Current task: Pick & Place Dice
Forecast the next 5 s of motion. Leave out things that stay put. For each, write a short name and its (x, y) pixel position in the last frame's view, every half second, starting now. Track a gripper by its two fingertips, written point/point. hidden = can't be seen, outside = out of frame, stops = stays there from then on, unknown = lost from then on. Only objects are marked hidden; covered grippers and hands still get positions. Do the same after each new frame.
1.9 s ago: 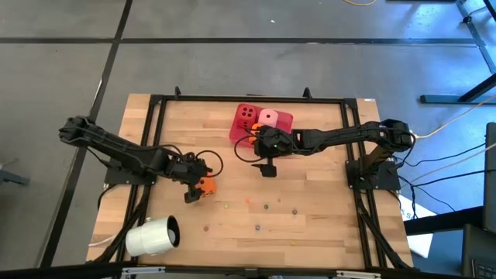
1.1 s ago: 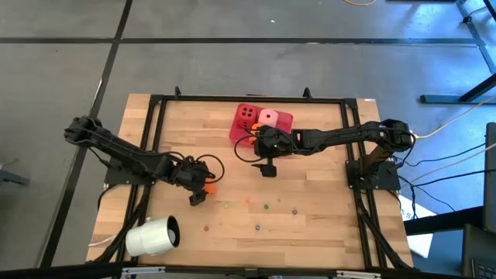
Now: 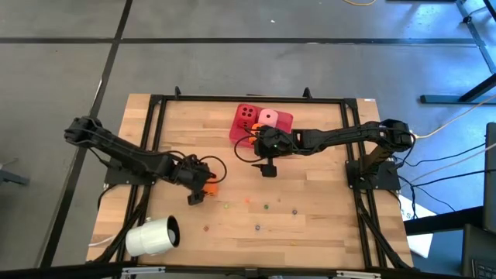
large orange die showing one: (207, 186) (208, 186) (209, 185) (220, 165) (232, 140) (239, 131) stops
large pink die: (267, 119) (267, 119) (267, 119) (267, 119) (267, 119) (267, 119) (267, 120) (266, 120) (265, 119) (259, 113) (258, 112)
robot's left gripper: (205, 174)/(208, 193) (205, 176)/(208, 195) (208, 175)/(210, 194) (216, 153)/(221, 174) (231, 124)/(236, 144) (239, 118)/(240, 138) (236, 117)/(237, 136) (238, 120)/(238, 138) stops
robot's right gripper: (252, 165)/(252, 145) (252, 165)/(252, 145) (252, 165)/(252, 145) (255, 166)/(254, 146) (257, 153)/(257, 135) (258, 145)/(258, 140) (259, 134)/(259, 133) (248, 134)/(248, 133) (239, 131)/(239, 131) (242, 127)/(242, 127) (237, 125)/(237, 125)

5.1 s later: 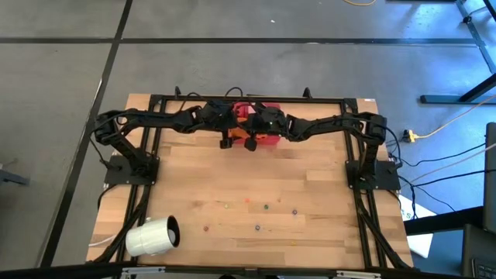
robot's left gripper: (242, 119)/(243, 138) (243, 118)/(244, 136) (242, 115)/(244, 134) (232, 109)/(238, 126) (212, 110)/(222, 125) (216, 114)/(226, 129) (219, 114)/(229, 129) (213, 105)/(224, 119) (217, 97)/(228, 111) (221, 100)/(232, 113) (221, 102)/(231, 116)
robot's right gripper: (237, 125)/(237, 125) (239, 128)/(239, 128) (245, 117)/(245, 117) (276, 122)/(276, 122) (274, 130)/(274, 130) (270, 134)/(270, 134) (267, 130)/(267, 130) (276, 117)/(276, 117) (272, 109)/(272, 109) (268, 113)/(268, 113) (274, 115)/(275, 115)

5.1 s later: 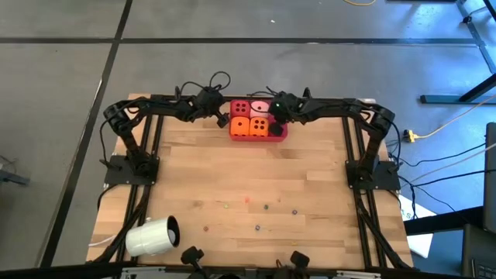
robot's left gripper: (222, 102)/(232, 115) (220, 102)/(229, 117) (222, 110)/(230, 127) (227, 114)/(234, 132) (230, 107)/(238, 125) (231, 104)/(239, 123) (231, 104)/(239, 124) (231, 104)/(239, 124) (230, 108)/(237, 127) (229, 121)/(234, 140) (229, 121)/(234, 140)
robot's right gripper: (276, 115)/(276, 115) (278, 124)/(278, 124) (288, 165)/(288, 165) (293, 206)/(294, 200) (295, 218)/(299, 209) (293, 217)/(296, 210) (294, 213)/(295, 211) (278, 192)/(279, 189) (271, 135)/(271, 131) (277, 117)/(278, 114) (274, 119)/(277, 112)

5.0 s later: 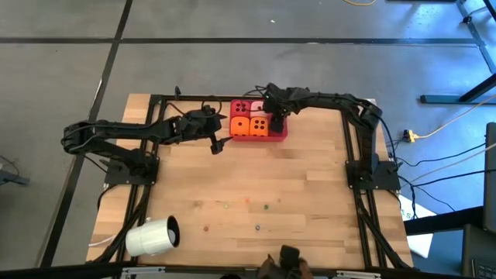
robot's left gripper: (229, 121)/(234, 140) (229, 121)/(234, 140) (233, 131)/(236, 150) (235, 135)/(237, 154) stops
robot's right gripper: (274, 119)/(277, 112) (284, 124)/(288, 116) (284, 168)/(285, 160) (267, 195)/(267, 187) (264, 209)/(262, 201) (265, 207)/(264, 203) (263, 192)/(262, 189) (275, 128)/(275, 125) (275, 130)/(275, 126) (271, 127)/(272, 118) (270, 125)/(272, 117)

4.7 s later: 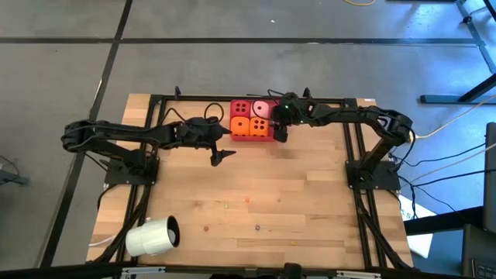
robot's left gripper: (233, 137)/(236, 155) (234, 136)/(236, 155) (231, 128)/(238, 143) stops
robot's right gripper: (270, 126)/(272, 116) (270, 125)/(271, 117) (270, 123)/(271, 114) (272, 124)/(274, 116) (285, 116)/(288, 108) (282, 114)/(286, 107) (281, 114)/(285, 107) (278, 115)/(282, 108) (276, 114)/(280, 107) (274, 117)/(278, 110) (269, 125)/(272, 118)

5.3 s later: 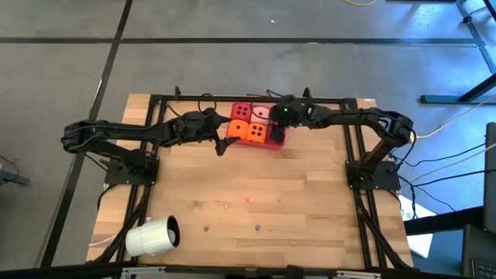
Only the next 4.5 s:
tiny lime green die: (226, 205) (226, 205) (226, 205) (226, 205) (226, 205) (226, 205) (226, 205) (230, 202) (249, 173) (268, 140)
robot's left gripper: (234, 123)/(240, 140) (235, 123)/(241, 140) (231, 122)/(239, 138) (237, 137)/(238, 156) (236, 194)/(231, 211) (230, 205)/(226, 221) (226, 208)/(224, 218) (226, 210)/(225, 214) (252, 183)/(252, 186) (268, 139)/(268, 141)
robot's right gripper: (267, 125)/(270, 117) (268, 130)/(268, 121) (269, 167)/(269, 158) (269, 174)/(268, 164) (271, 175)/(270, 165) (271, 175)/(271, 165) (271, 175)/(271, 165) (271, 175)/(270, 165) (276, 164)/(277, 154) (293, 166)/(295, 157)

